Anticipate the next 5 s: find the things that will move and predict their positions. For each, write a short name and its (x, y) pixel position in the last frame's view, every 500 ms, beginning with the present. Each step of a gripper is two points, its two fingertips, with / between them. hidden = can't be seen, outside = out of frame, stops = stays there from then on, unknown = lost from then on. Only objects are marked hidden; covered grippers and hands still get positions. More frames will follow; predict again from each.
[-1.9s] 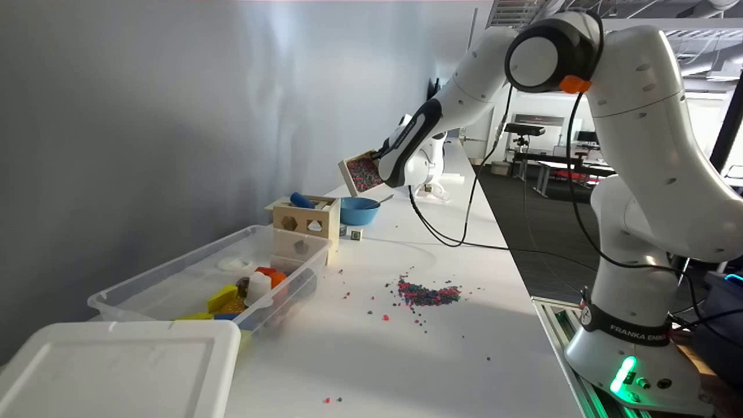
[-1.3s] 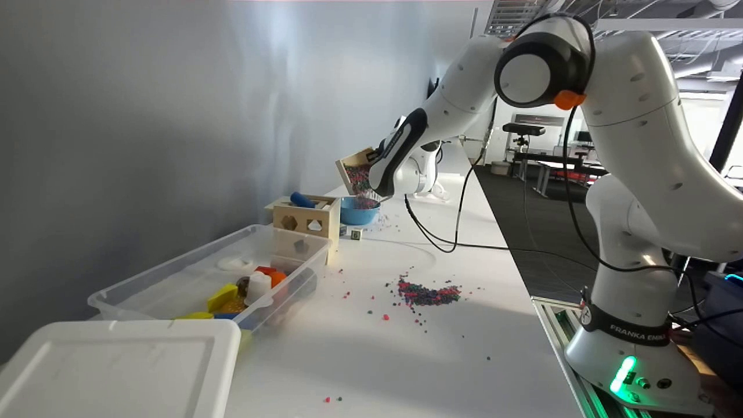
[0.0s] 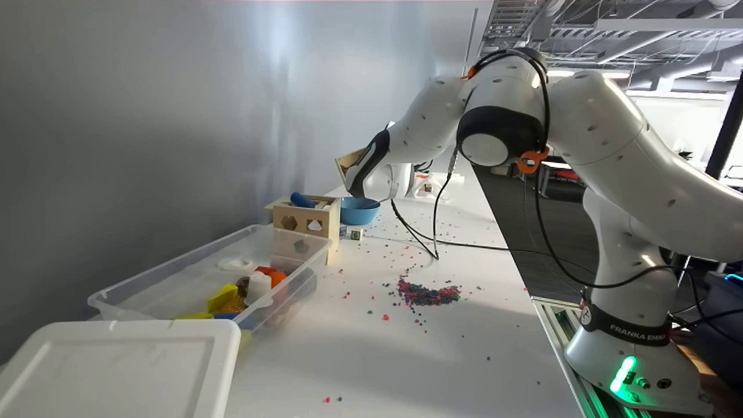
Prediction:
open wooden box: (359, 170) (360, 166) (360, 164) (360, 160) (360, 156) (361, 151) (361, 146) (362, 144) (363, 142) stops
gripper: (371, 152)/(370, 153) (372, 149)/(371, 149) (372, 145)/(371, 146) (371, 142)/(370, 142) (372, 138)/(371, 138) (374, 134)/(372, 135) (375, 130)/(373, 131) (375, 126)/(374, 127) stops

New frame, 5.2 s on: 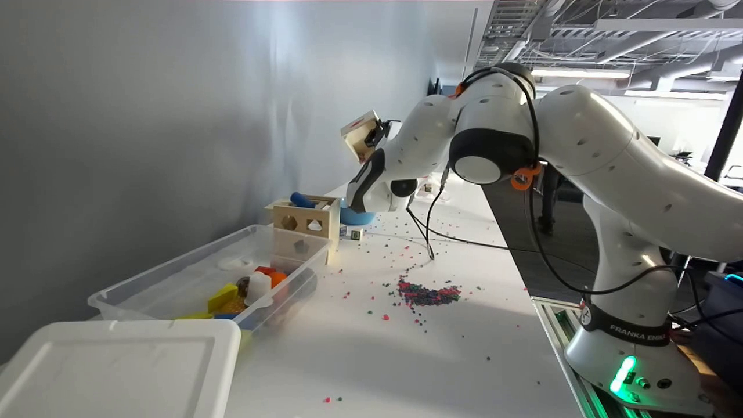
open wooden box: (365, 137) (363, 129) (363, 124) (376, 137) (389, 149) (403, 161) (416, 173) (404, 166) (388, 156) (372, 144) (345, 129)
gripper: (378, 120)/(376, 121) (378, 115)/(376, 116) (378, 109)/(376, 109) (391, 122)/(389, 123) (412, 129)/(410, 130) (423, 155)/(421, 156) (433, 163)/(432, 163) (421, 157)/(420, 157) (395, 135)/(393, 135) (392, 137)/(390, 137) (355, 120)/(354, 119)

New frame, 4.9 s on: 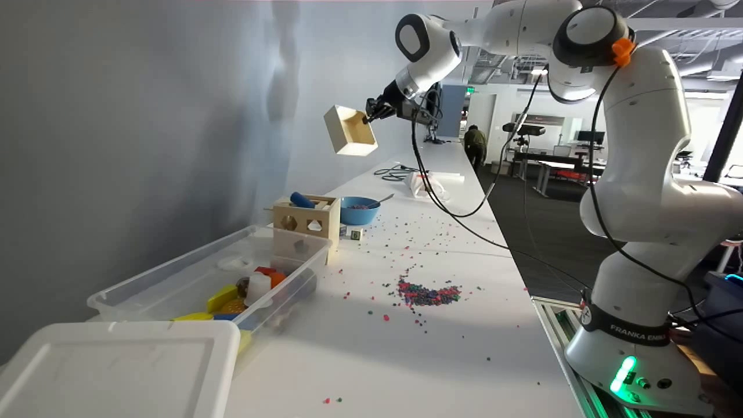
open wooden box: (351, 130) (330, 126) (331, 138) (330, 161) (325, 171) (322, 168) (320, 179) (315, 177) (309, 179) (303, 185) (298, 193)
gripper: (366, 123)/(364, 123) (343, 118)/(342, 118) (341, 128)/(340, 128) (341, 150)/(339, 150) (332, 158)/(332, 158) (331, 155)/(330, 155) (332, 172)/(331, 172) (327, 166)/(325, 166) (323, 164)/(318, 164) (325, 160)/(309, 158) (329, 149)/(310, 145)

